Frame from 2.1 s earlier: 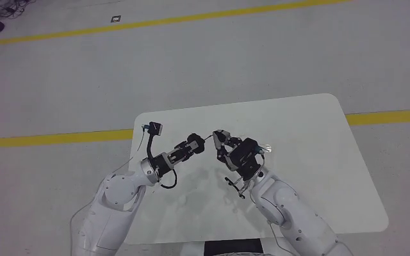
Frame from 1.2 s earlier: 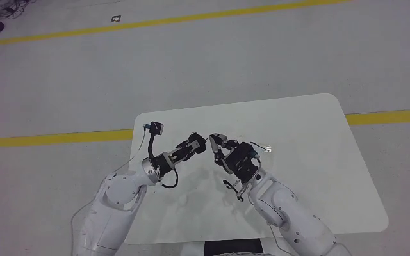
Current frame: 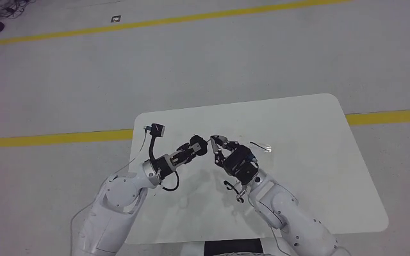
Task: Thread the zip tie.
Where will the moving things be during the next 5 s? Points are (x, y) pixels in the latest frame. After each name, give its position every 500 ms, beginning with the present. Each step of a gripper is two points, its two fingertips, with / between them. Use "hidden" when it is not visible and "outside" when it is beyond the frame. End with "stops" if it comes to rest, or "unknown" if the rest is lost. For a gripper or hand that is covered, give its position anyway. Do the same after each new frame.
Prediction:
black zip tie: (208, 141) (204, 139) (200, 137) (195, 134) (194, 132) (191, 128) (192, 127) stops
black zip tie: (211, 139) (207, 136) (201, 132) (196, 129) (192, 126) (186, 121) (187, 119) (189, 119) stops
black cable bundle: (199, 145) (196, 144) (192, 142) (188, 141) (186, 139) (184, 136) (185, 135) stops
robot's left gripper: (206, 141)/(206, 141) (206, 141)/(206, 141) (203, 140)/(203, 140) (193, 134)/(193, 134) (193, 132)/(193, 132) (188, 128)/(188, 128) (191, 128)/(191, 128) stops
robot's right gripper: (211, 136)/(211, 136) (211, 137)/(212, 136) (201, 154)/(234, 125) (212, 147)/(249, 122) (212, 144)/(249, 118) (200, 148)/(238, 117) (200, 146)/(237, 115) (196, 143)/(233, 114) (197, 138)/(233, 111) (203, 135)/(240, 110) (203, 130)/(231, 110)

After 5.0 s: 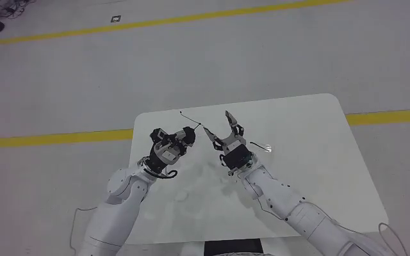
black zip tie: (191, 120) (191, 120) (191, 120) (191, 120) (191, 120) (191, 120) (191, 120) (190, 122) (194, 122) (198, 123) (202, 123)
robot's right gripper: (203, 130)/(231, 110) (205, 127)/(217, 117) (203, 129)/(215, 119) (202, 128)/(210, 121) (201, 126)/(205, 122) (201, 126)/(204, 123) (201, 125)/(204, 121) (204, 123)/(204, 122) (205, 124)/(205, 124) (206, 125)/(207, 125) (207, 126)/(207, 126)

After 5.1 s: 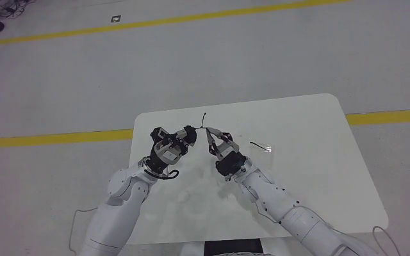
black zip tie: (202, 123) (202, 126) (201, 128) (201, 130) (201, 131) (201, 132) (201, 133) (201, 134) (201, 135) (206, 130) (214, 123)
robot's right gripper: (207, 127)/(207, 127) (206, 130)/(207, 130) (206, 132)/(207, 132) (207, 134)/(207, 134) (206, 137)/(206, 136) (206, 138)/(207, 137) (206, 138)/(207, 138) (206, 139)/(206, 139) (206, 139)/(206, 139) (205, 140)/(210, 135) (201, 153)/(230, 127)

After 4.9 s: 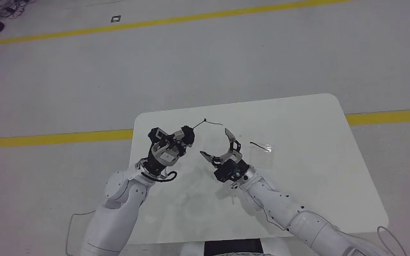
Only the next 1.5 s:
black cable bundle: (187, 136) (183, 141) (182, 142) (180, 143)
robot's left gripper: (192, 128)/(192, 128) (189, 133)/(188, 133) (186, 136)/(185, 136) (186, 136)/(185, 136)

